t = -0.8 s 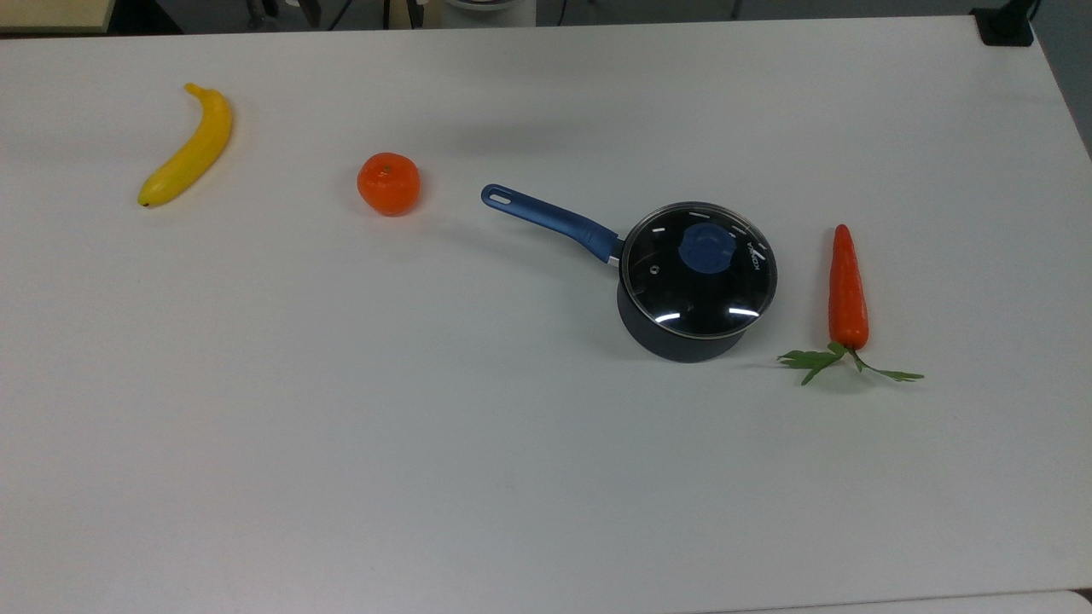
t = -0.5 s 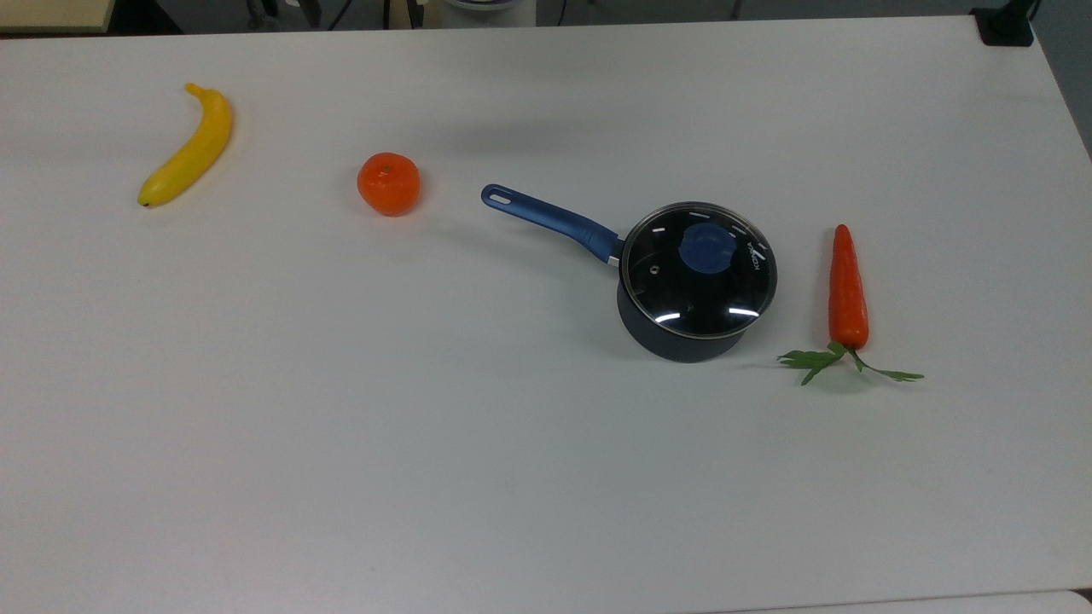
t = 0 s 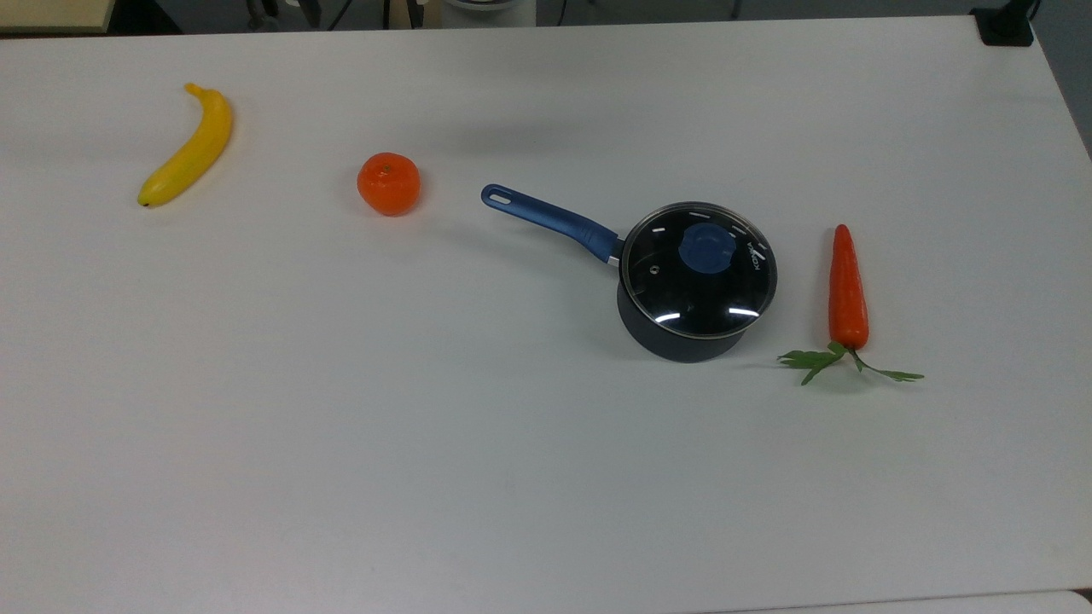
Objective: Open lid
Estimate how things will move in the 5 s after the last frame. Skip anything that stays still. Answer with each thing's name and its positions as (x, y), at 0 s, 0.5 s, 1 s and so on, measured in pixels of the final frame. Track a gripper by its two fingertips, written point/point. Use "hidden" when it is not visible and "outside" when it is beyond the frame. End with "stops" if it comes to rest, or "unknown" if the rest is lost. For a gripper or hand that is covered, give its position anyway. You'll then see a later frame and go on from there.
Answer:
black two-finger gripper: (314, 26)/(418, 27) (314, 26)/(418, 27) (314, 26)/(418, 27) (314, 26)/(418, 27) (314, 26)/(418, 27) (317, 27)/(421, 28) (323, 37)/(427, 40) (390, 100)/(488, 119) (534, 176)/(633, 193) (599, 203)/(697, 216) (652, 228)/(748, 239)

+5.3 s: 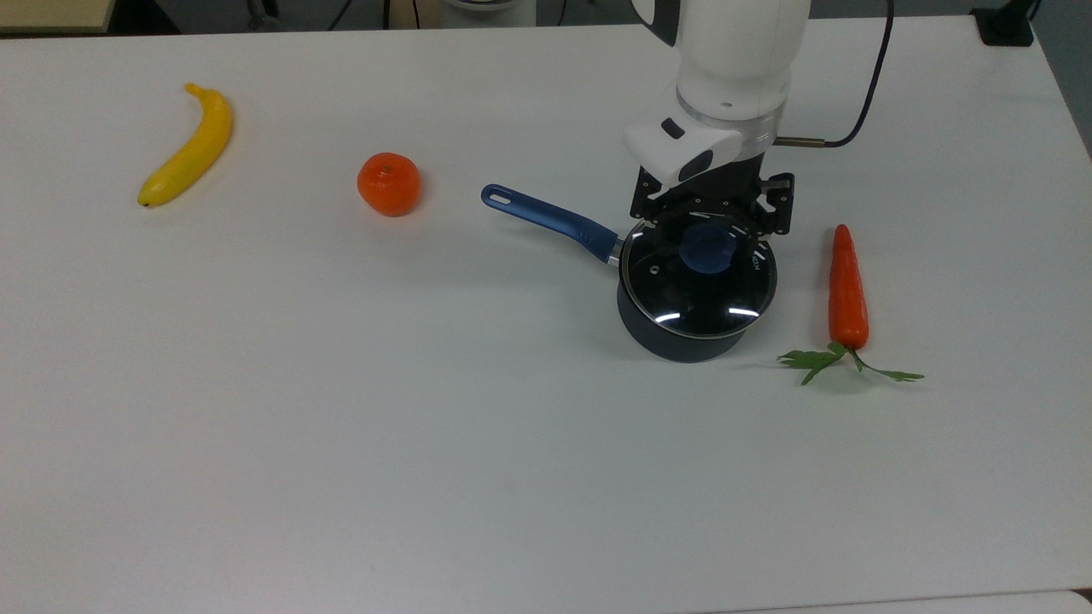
glass lid with blue knob: (698, 269) (698, 269) (698, 270) (693, 269) (629, 272) (463, 294) (386, 325) (386, 345) stops
black two-finger gripper: (659, 244)/(751, 256) (667, 249)/(752, 262) (673, 251)/(747, 263) (669, 242)/(735, 253) (601, 234)/(666, 250) (432, 256)/(492, 282) (357, 294)/(408, 323) (359, 318)/(407, 345) (354, 327)/(409, 356) (330, 267)/(404, 300) (317, 137)/(407, 168)

